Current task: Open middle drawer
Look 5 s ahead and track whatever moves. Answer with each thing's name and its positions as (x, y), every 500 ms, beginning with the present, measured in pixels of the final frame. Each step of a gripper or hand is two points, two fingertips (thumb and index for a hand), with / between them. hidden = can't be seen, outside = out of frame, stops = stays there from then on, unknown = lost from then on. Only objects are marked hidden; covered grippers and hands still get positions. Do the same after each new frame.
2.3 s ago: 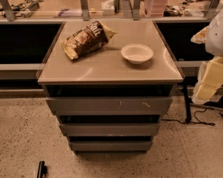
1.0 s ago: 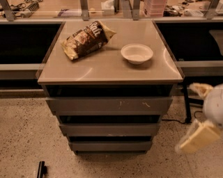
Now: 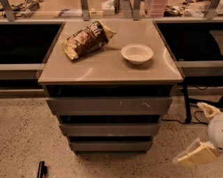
black power cable: (196, 120) (196, 120) (196, 120) (196, 120) (196, 120) (196, 120) (197, 120) (198, 121) (198, 124) (197, 126) (190, 128)
robot gripper: (198, 104)/(174, 162) (193, 121)/(166, 167) (186, 131)/(164, 160) (178, 137)/(168, 149) (174, 141)/(172, 144) (169, 142)/(168, 144) (162, 141)/(160, 143) (155, 140)/(153, 142) (153, 140)/(151, 142) (148, 139)/(146, 142) (136, 139)/(134, 141)
human hand: outside outside outside outside outside outside outside outside outside (208, 79)/(208, 84) (183, 78)/(181, 83)

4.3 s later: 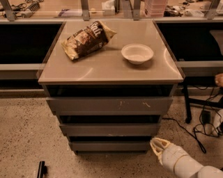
black power cable: (199, 126) (193, 127) (186, 129) (187, 131) (185, 128) (208, 134) hidden hidden hidden hidden hidden
robot gripper: (152, 139)/(150, 142) (140, 139)/(138, 141) (128, 139)/(126, 141) (128, 137)/(126, 139) (130, 130)/(128, 132) (132, 126)/(130, 128) (134, 123)/(132, 125) (136, 120)/(135, 123) (138, 117)/(137, 120) (139, 115)/(138, 117) (140, 113)/(139, 115)
human hand: (216, 79)/(217, 85) (191, 79)/(190, 83) (167, 78)/(163, 82) (164, 80)/(160, 84) (161, 106)/(159, 111) outside outside outside outside outside outside

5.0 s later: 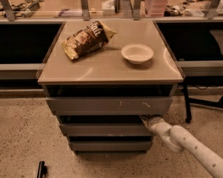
gray drawer: (109, 127) (109, 127) (109, 128) (109, 129) (109, 131) (109, 131) (109, 131) (109, 131) (109, 132) (110, 134) (110, 136)
robot gripper: (140, 113)/(139, 115) (140, 113)/(139, 115) (139, 116)/(137, 118) (136, 121)/(135, 123) (136, 127)/(135, 129) (138, 124)/(137, 126) (137, 124)/(136, 126) (137, 125)/(136, 127) (138, 128)/(137, 130) (138, 132)/(137, 134) (138, 137)/(137, 139)

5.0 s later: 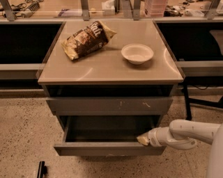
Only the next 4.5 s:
gray drawer: (110, 136) (110, 138) (110, 139) (110, 140) (110, 141) (110, 142) (110, 143) stops
robot gripper: (138, 137)/(137, 139) (138, 139)/(137, 141) (138, 142)/(138, 144) (137, 145)/(137, 147) (136, 147)/(136, 149) (136, 149)/(135, 151) (135, 150)/(135, 152) (136, 151)/(136, 153) (139, 149)/(139, 152) (143, 148)/(142, 150)

